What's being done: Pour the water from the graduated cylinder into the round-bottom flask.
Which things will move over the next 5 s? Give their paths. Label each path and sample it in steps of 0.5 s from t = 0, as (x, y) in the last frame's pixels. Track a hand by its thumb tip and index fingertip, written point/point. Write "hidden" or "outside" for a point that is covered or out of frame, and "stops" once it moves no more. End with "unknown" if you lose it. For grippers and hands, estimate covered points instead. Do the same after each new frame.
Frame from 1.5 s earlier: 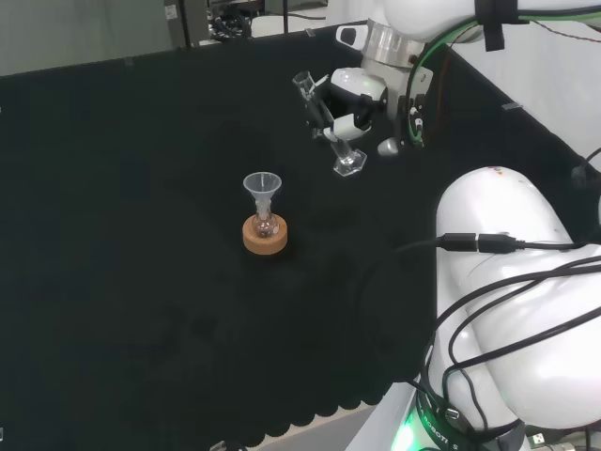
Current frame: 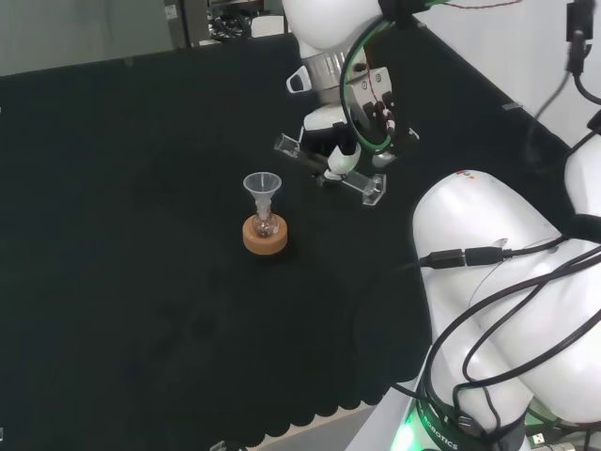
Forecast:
white and black robot hand: (330, 176)/(309, 161) (334, 178)/(313, 165) (338, 179)/(316, 169) (340, 180)/(317, 171) (336, 183)/(313, 174) (335, 182)/(313, 175) (335, 182)/(313, 175) (338, 179)/(315, 174) (334, 179)/(311, 174) (326, 179)/(304, 175) (323, 179)/(301, 174)

